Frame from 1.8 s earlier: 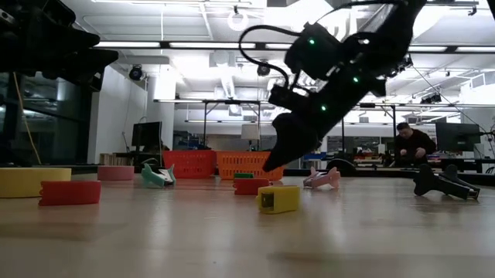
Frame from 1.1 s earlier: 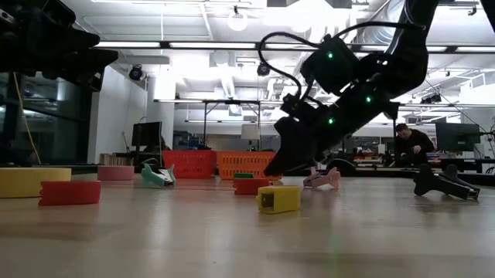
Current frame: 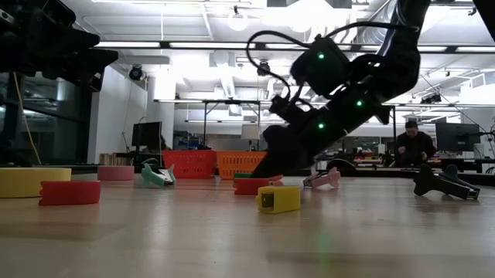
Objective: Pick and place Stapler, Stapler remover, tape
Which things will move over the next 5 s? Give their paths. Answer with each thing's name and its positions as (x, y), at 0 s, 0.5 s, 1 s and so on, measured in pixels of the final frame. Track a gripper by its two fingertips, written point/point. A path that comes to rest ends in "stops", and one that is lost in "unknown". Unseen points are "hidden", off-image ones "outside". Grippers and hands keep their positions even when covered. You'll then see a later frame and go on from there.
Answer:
green mini stapler: (244, 178) (244, 178) (244, 178) (244, 178) (244, 178) (241, 175) (238, 173) (237, 150) (243, 138) hidden hidden
robot's right gripper: (252, 178)/(263, 177) (244, 184)/(258, 181) (244, 181)/(258, 180) (240, 181)/(252, 179) (240, 178)/(249, 177) (240, 179)/(246, 178) (241, 178)/(244, 178) (232, 151)/(235, 152) (244, 138)/(246, 139) (248, 144)/(253, 145) (248, 130)/(254, 131)

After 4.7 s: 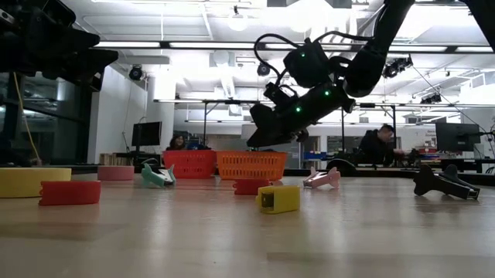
red mini stapler: (251, 186) (251, 186) (251, 186) (251, 186) (251, 186) (251, 186) (251, 186) (251, 186) (251, 186) (253, 171) (255, 156)
robot's right gripper: (248, 144)/(254, 145) (250, 120)/(255, 120) (257, 132)/(255, 128) (271, 138)/(263, 134) (283, 166)/(272, 161) (272, 192)/(263, 186) (267, 186)/(257, 183) (252, 194)/(244, 190) (256, 202)/(251, 199) (250, 179)/(248, 179) (243, 139)/(244, 138)

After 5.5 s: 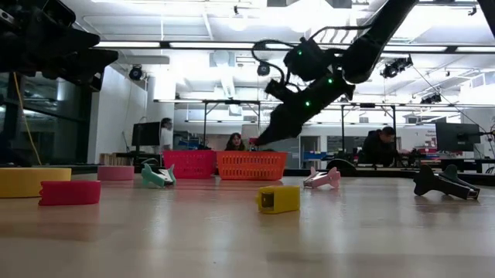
robot's right gripper: (255, 144)/(257, 143) (261, 150)/(262, 148) (262, 150)/(265, 146) (280, 103)/(284, 102) (326, 105)/(326, 108) (378, 117)/(374, 126) (449, 80)/(432, 105) outside outside outside outside

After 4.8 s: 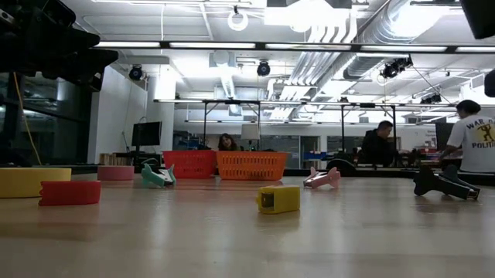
red mini stapler: hidden hidden hidden hidden (352, 146) (302, 136) (253, 127) (259, 149) hidden hidden hidden
robot's right gripper: outside outside outside outside (346, 152)/(342, 149) (257, 120)/(258, 119) (250, 130)/(253, 129) (256, 150)/(260, 150) (255, 156)/(258, 157) (253, 157)/(257, 157) (253, 146)/(259, 147)

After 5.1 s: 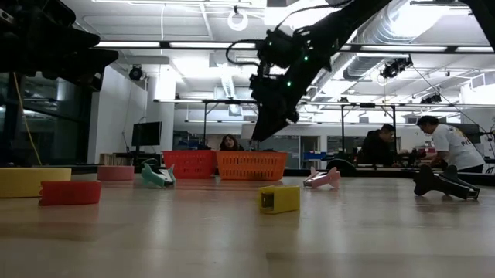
yellow mini stapler: (278, 199) (278, 199) (278, 199) (278, 199) (278, 199) (279, 199) (280, 199) (277, 191) (267, 170) (257, 149) (251, 134)
robot's left gripper: (115, 55)/(97, 41) (115, 55)/(97, 41) (115, 55)/(97, 41) (115, 59)/(97, 45) (115, 62)/(97, 48) (114, 65)/(97, 52) stops
robot's right gripper: (253, 140)/(259, 141) (269, 116)/(270, 120) (277, 87)/(263, 92) (281, 106)/(254, 106) (287, 163)/(247, 153) (301, 195)/(257, 184) (306, 209)/(260, 196) (304, 209)/(279, 203) (290, 204)/(282, 204) (264, 170)/(263, 169) (253, 135)/(254, 134)

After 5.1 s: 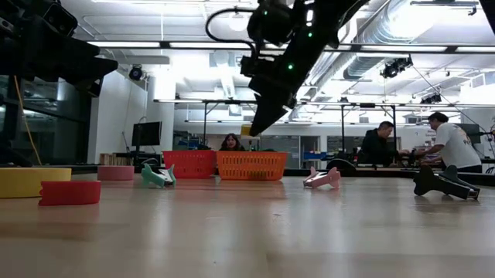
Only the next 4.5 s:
yellow mini stapler: (251, 131) (249, 132) (247, 145) hidden hidden hidden hidden hidden hidden hidden
robot's right gripper: (252, 135)/(254, 134) (249, 132)/(251, 132) (247, 149)/(250, 149) (247, 149)/(252, 150) (263, 145)/(267, 145) (314, 118)/(314, 118) (352, 100)/(354, 105) (378, 79)/(381, 83) (440, 131)/(446, 134) (472, 133)/(486, 142)

